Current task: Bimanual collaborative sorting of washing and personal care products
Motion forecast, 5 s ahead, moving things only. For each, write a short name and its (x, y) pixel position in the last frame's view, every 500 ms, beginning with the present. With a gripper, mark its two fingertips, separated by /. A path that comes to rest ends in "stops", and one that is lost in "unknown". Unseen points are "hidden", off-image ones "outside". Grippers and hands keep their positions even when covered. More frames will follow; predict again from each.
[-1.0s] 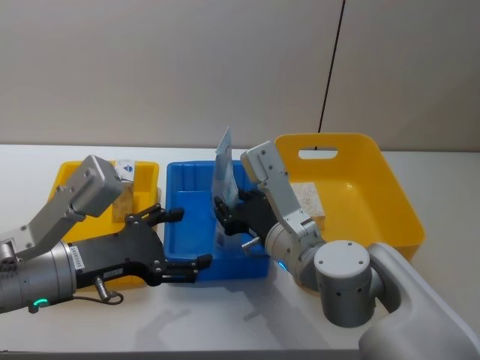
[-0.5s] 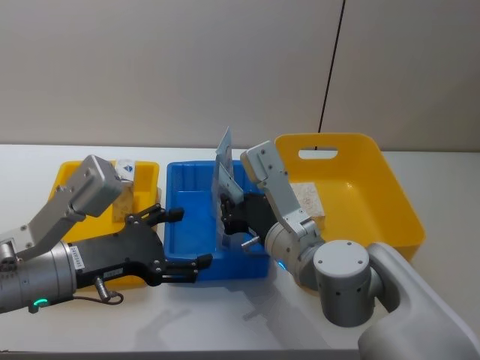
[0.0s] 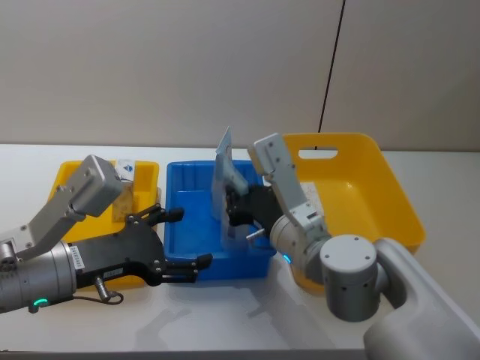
light blue and white refill pouch: (235, 204) (255, 166) (282, 123) (308, 103) (331, 99) (336, 135) (332, 224) (338, 241) (341, 247) stops
right gripper: (228, 188)/(233, 187) (253, 146)/(258, 145) (283, 103)/(288, 101) (310, 82)/(315, 81) (334, 78)/(339, 77) (338, 79)/(353, 75) (329, 81)/(370, 73) (324, 84)/(373, 73) (311, 97)/(357, 84) (295, 136)/(336, 117) (277, 180)/(315, 155)

